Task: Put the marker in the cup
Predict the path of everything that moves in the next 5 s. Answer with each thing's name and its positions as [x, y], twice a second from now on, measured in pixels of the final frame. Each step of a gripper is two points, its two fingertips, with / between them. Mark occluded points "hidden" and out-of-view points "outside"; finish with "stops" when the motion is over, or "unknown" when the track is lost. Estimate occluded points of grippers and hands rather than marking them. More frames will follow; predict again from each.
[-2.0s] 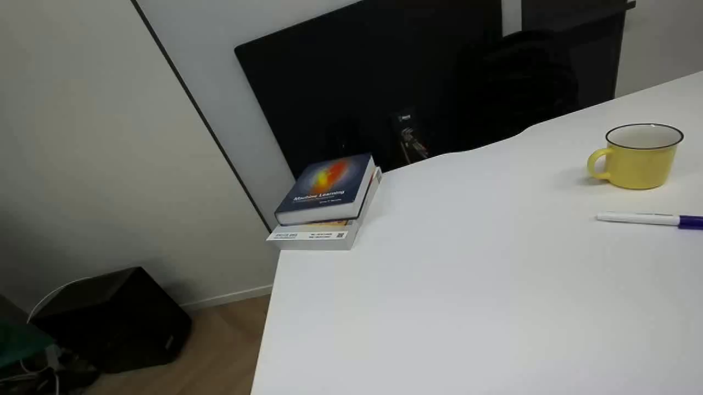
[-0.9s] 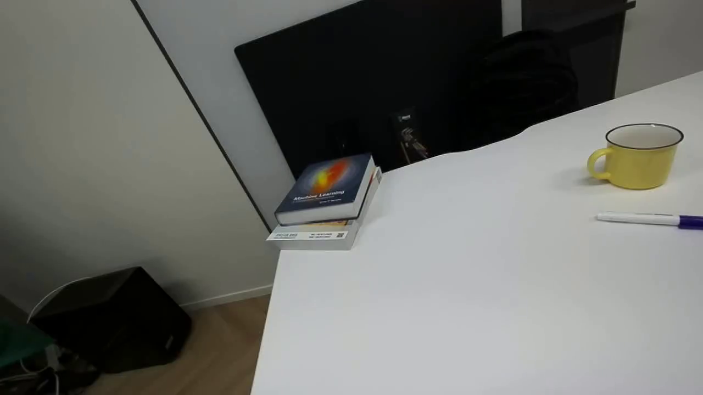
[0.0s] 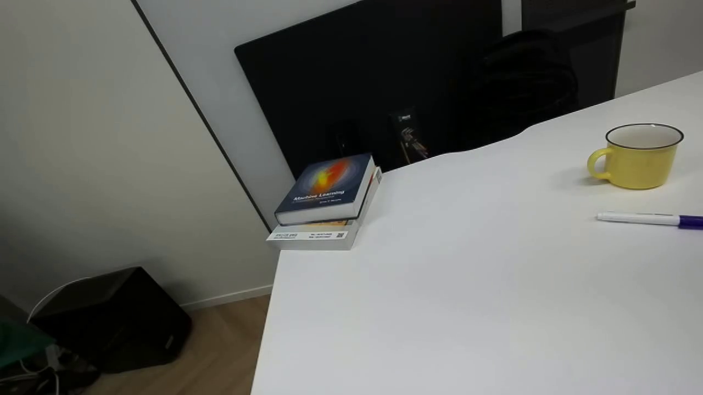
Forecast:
black robot gripper: outside outside outside outside outside outside outside outside [702, 194]/[700, 163] [695, 220]/[668, 183] [695, 230]/[670, 193]

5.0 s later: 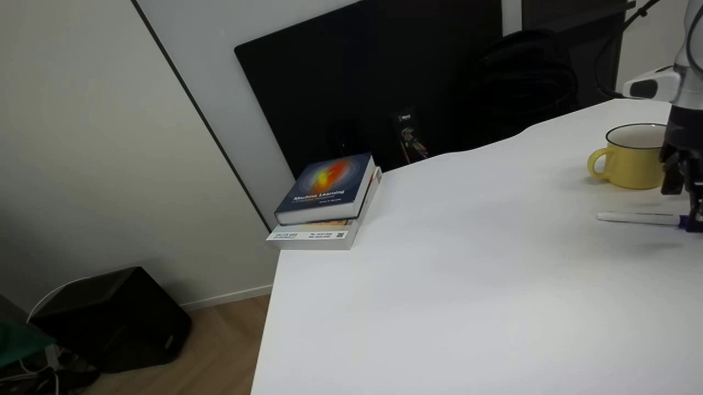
black robot gripper: [695, 230]/[670, 193] [701, 234]/[680, 196] [702, 232]/[690, 205] outside outside outside [702, 189]/[702, 172] [693, 197]/[702, 182] [669, 204]/[702, 191] [648, 211]/[699, 198] [642, 218]/[699, 206]

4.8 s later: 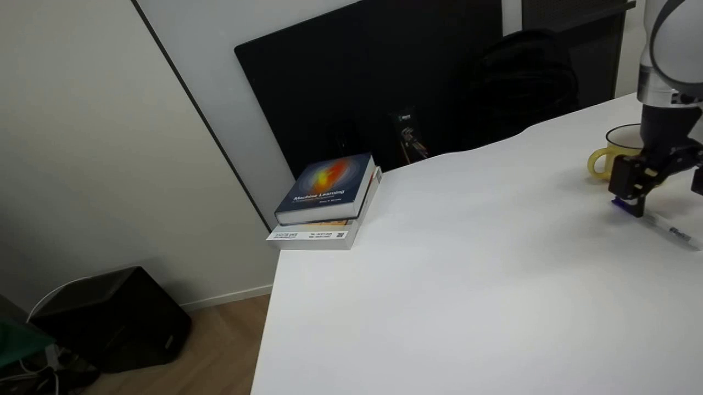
white marker with purple cap: [657, 222] [657, 222] [657, 222] [657, 222] [658, 218] [676, 201] [682, 170] [689, 116] [701, 66] [699, 63] [691, 87]
black robot gripper: [636, 215]/[698, 203] [651, 223]/[702, 210] [666, 230]/[702, 216] [675, 240]/[702, 223] [694, 239]/[702, 229] [702, 221]/[702, 214] [702, 182]/[702, 176] [702, 151]/[702, 146] outside outside outside

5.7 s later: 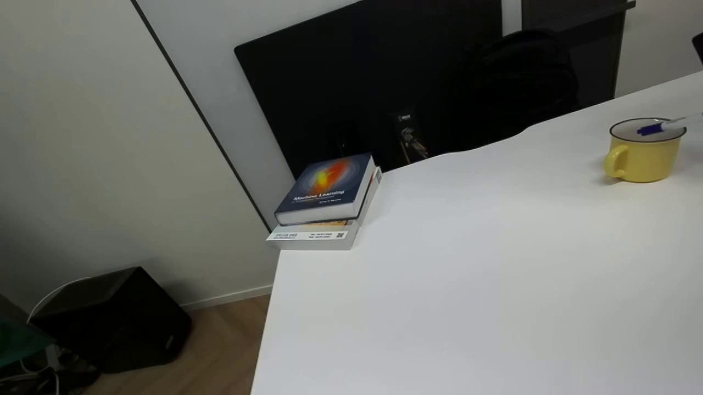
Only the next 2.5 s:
white marker with purple cap: [680, 122] [673, 127] [666, 133] [660, 138] stops
black robot gripper: [702, 112]/[702, 108] [702, 115]/[702, 109] [702, 117]/[702, 110] [702, 110]/[702, 102] [700, 66]/[702, 58] [699, 30]/[702, 22]

